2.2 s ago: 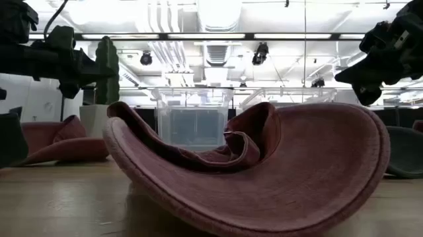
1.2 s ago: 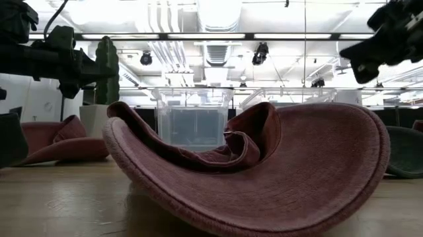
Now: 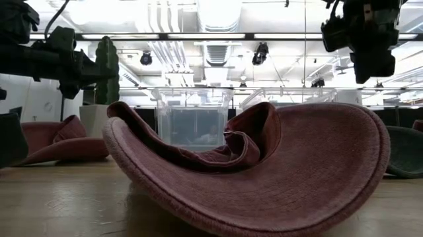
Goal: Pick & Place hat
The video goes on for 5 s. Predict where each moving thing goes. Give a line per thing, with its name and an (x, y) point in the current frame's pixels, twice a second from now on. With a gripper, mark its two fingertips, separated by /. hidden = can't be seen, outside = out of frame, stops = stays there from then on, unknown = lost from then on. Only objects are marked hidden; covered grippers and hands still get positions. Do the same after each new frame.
dark green cap: (382, 150) (382, 150) (382, 150) (382, 150) (382, 150) (382, 150) (378, 151) (361, 139) (336, 109) hidden hidden
robot's right gripper: (360, 82)/(360, 82) (360, 78)/(364, 87) (362, 94)/(373, 106) (351, 119)/(364, 128) (345, 131)/(359, 139) (332, 136)/(349, 147) (331, 149)/(349, 158) (346, 158)/(347, 158) (330, 100)/(330, 101) outside outside

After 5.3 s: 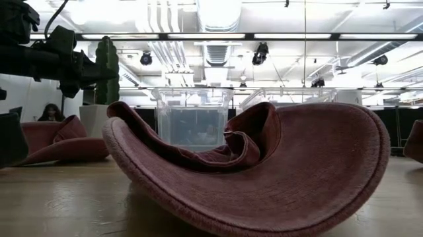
dark green cap: hidden hidden hidden (213, 8) (214, 12) (222, 12) (225, 13) (225, 14) (223, 15) stops
robot's left gripper: (114, 82)/(114, 82) (114, 80)/(115, 80) (113, 33)/(113, 33) outside outside (185, 0)/outside (190, 5)/outside (190, 11)/(192, 2) (188, 15)/(191, 7) (187, 15)/(191, 7) (190, 10)/(193, 1)
robot's right gripper: outside outside outside outside outside outside outside outside outside outside (232, 0)/(233, 1)

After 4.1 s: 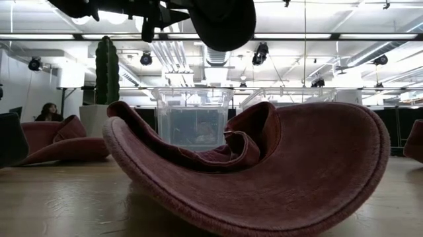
dark green cap: (222, 15) (221, 15) (219, 15) (217, 16) (214, 16) (214, 17) (213, 17) (213, 17) (210, 15) (207, 14) (204, 16)
robot's left gripper: (188, 14)/(191, 6) (187, 14)/(190, 6) (190, 9)/(193, 0) (192, 6)/outside (192, 5)/outside (191, 8)/outside (190, 9)/outside (190, 10)/outside (189, 14)/outside (183, 17)/(189, 2) (186, 10)/(186, 9)

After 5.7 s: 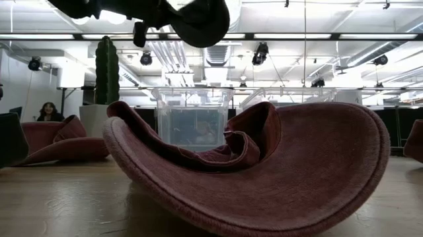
dark green cap: (200, 17) (195, 45) (200, 68) (199, 83) (197, 97) (198, 108) (198, 111) (199, 112) (197, 118) (190, 126) (190, 127)
robot's left gripper: (180, 16)/(180, 16) (177, 40)/(177, 40) (179, 58)/(179, 58) (186, 71)/(187, 71) (177, 79)/(178, 79) (179, 93)/(180, 93) (178, 94)/(180, 93) (178, 94)/(181, 93) (176, 95)/(185, 92) (178, 90)/(189, 86) (194, 93)/(205, 88)

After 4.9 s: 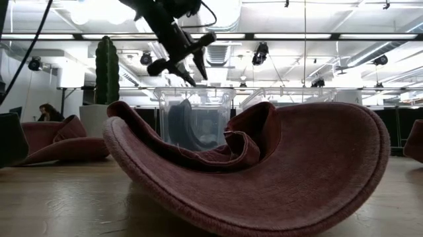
robot's left gripper: (195, 85)/(205, 80) (187, 101)/(198, 97) (178, 105)/(189, 102) (177, 107)/(188, 104) (181, 98)/(191, 95) (151, 63)/(162, 62) (89, 60)/(103, 60) outside outside outside outside

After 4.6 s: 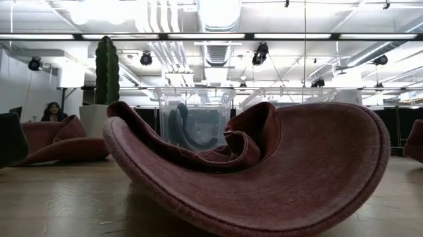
dark green cap: (1, 141) (1, 141) (4, 140) (6, 139) (11, 138) (21, 142) (23, 143) (24, 145) (26, 148) (27, 151) (24, 154)

